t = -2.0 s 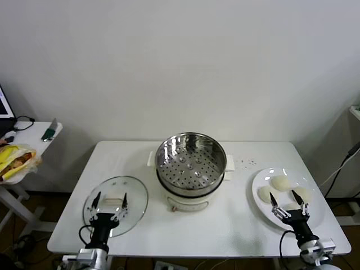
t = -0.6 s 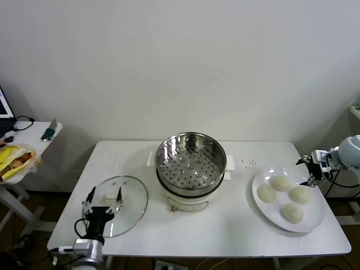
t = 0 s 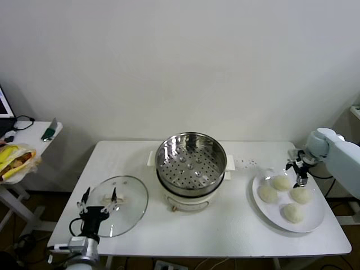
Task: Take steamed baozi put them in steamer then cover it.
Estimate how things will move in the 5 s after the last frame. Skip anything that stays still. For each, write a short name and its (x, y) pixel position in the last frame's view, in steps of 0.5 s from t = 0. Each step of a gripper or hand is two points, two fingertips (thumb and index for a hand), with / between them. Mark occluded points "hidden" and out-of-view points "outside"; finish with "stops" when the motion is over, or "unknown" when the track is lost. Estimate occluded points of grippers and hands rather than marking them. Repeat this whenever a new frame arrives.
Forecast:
white baozi: (281, 183) (281, 183) (281, 183) (277, 176) (263, 146) (226, 128) (201, 139) (193, 151) stops
robot's left gripper: (89, 187)/(114, 187) (88, 186)/(113, 186) (86, 186)/(111, 186) (85, 188)/(110, 188) (89, 192)/(114, 192) (89, 197)/(114, 196) (85, 200)/(110, 199) (84, 200)/(110, 199) (82, 202)/(108, 201) (85, 202)/(111, 201) (85, 200)/(111, 199)
robot's right gripper: (288, 171)/(295, 189) (281, 174)/(289, 191) (281, 177)/(288, 191) (281, 174)/(288, 187) (260, 139)/(270, 151) (217, 121)/(231, 130) (194, 140)/(210, 145) (186, 151)/(202, 153) (184, 148)/(203, 150) (210, 130)/(229, 140) (260, 157)/(269, 176)

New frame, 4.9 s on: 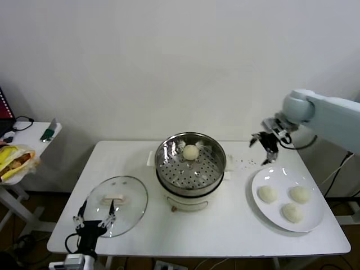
white baozi: (268, 194) (268, 194) (268, 194) (268, 194) (266, 181) (249, 149) (209, 147) (183, 155) (178, 165) (177, 166) (176, 168)
robot's left gripper: (85, 200)/(111, 199) (82, 203)/(109, 202) (83, 205)/(109, 204) (82, 207)/(109, 206) (83, 207)/(109, 207) (89, 206)/(115, 206) (92, 206)/(117, 206) (89, 208)/(115, 208) stops
robot's right gripper: (255, 151)/(265, 170) (273, 180)/(279, 199) (271, 186)/(275, 204) (268, 188)/(271, 203) (270, 179)/(272, 192) (248, 134)/(249, 147) (201, 131)/(202, 145) (182, 152)/(184, 166) (178, 160)/(181, 178) (186, 152)/(189, 170) (239, 149)/(245, 169)

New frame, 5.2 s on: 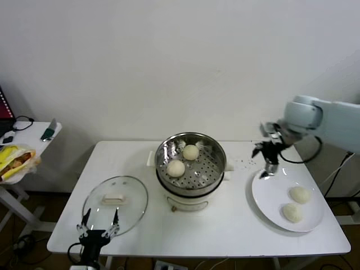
white baozi: (292, 213) (292, 213) (292, 213) (292, 213) (290, 205) (273, 184) (238, 160) (209, 156) (197, 174) (195, 179) (195, 179)
robot's left gripper: (89, 208)/(116, 208) (85, 213)/(112, 213) (85, 215)/(111, 214) (87, 215)/(113, 214) (87, 215)/(114, 215) (88, 215)/(114, 214) stops
robot's right gripper: (257, 160)/(263, 181) (287, 192)/(295, 214) (298, 202)/(306, 224) (291, 204)/(299, 225) (290, 204)/(297, 221) (273, 166)/(286, 180) (231, 136)/(250, 142) (197, 156)/(216, 155) (188, 179)/(208, 177) (185, 175)/(207, 173) (215, 139)/(236, 149)

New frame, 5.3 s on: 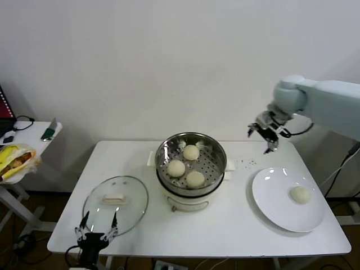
white baozi: (300, 195) (300, 195) (300, 195) (300, 195) (299, 194) (291, 175) (253, 136) (215, 137) (206, 156) (209, 161) (208, 162)
yellow and clear food bag: (16, 163) (15, 163) (13, 163) (3, 169) hidden hidden hidden hidden hidden hidden hidden
human hand: outside (23, 162)/(30, 163) (31, 151)/(37, 154) (15, 167)/(21, 174) outside outside outside outside outside outside outside
robot's left gripper: (88, 211)/(115, 211) (87, 214)/(114, 214) (85, 216)/(112, 216) (84, 216)/(111, 216) (85, 215)/(112, 215) (88, 214)/(115, 215) (97, 209)/(124, 211) (103, 206)/(129, 209) stops
robot's right gripper: (253, 138)/(268, 155) (295, 165)/(305, 185) (305, 181)/(314, 201) (300, 185)/(308, 204) (298, 188)/(305, 204) (292, 174)/(297, 189) (255, 127)/(258, 141) (216, 132)/(219, 146) (208, 151)/(211, 165) (210, 154)/(213, 170) (208, 148)/(212, 166)

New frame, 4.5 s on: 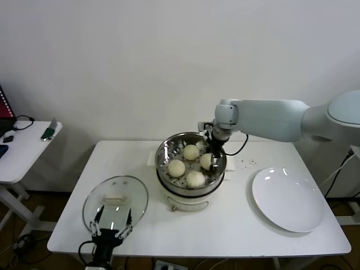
glass lid with white handle: (115, 206) (115, 206) (115, 206) (115, 206) (115, 206) (115, 206) (115, 206) (115, 206) (114, 204) (111, 201) (101, 192)
robot's left gripper: (103, 205)/(129, 208) (102, 203)/(129, 206) (101, 194)/(127, 199) (100, 187)/(125, 195) (101, 183)/(118, 196) (116, 191)/(122, 205) (118, 189)/(119, 203) (114, 180)/(116, 193) (114, 178)/(116, 188) (113, 179)/(113, 182) (102, 171)/(102, 173)
robot's right gripper: (210, 154)/(213, 170) (208, 148)/(212, 166) (209, 125)/(208, 145) (229, 96)/(215, 113) (272, 102)/(250, 108) (309, 137)/(285, 138) (327, 157)/(301, 157) (329, 163)/(302, 163) (330, 165)/(303, 166) (332, 164)/(304, 165) (333, 161)/(305, 163)

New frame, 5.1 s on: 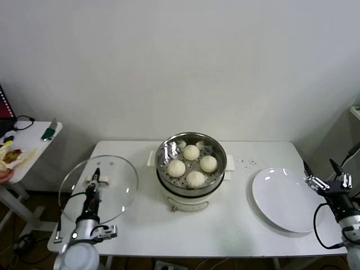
glass lid with white handle: (98, 190) (113, 167) (159, 150) (190, 154) (192, 159) (191, 161) stops
human hand: (9, 170)/(13, 170) (9, 172)/(15, 175) (10, 181)/(20, 179) outside outside outside outside outside outside outside outside
robot's left gripper: (99, 168)/(99, 169) (104, 144)/(104, 145) (156, 125)/(157, 127) (193, 129)/(193, 131) (193, 135)/(193, 136) (191, 136)/(191, 138) (191, 138)/(191, 140) (188, 135)/(188, 142) (180, 134)/(184, 151) (136, 137)/(152, 153) (103, 156)/(128, 162)
robot's right gripper: (332, 161)/(305, 162) (328, 161)/(301, 163) (320, 168)/(294, 169) (316, 170)/(291, 172) (314, 169)/(289, 171) (313, 167)/(287, 169) (314, 166)/(288, 168) (314, 166)/(289, 168) (312, 166)/(287, 168) (305, 167)/(281, 169) (300, 170)/(277, 172)

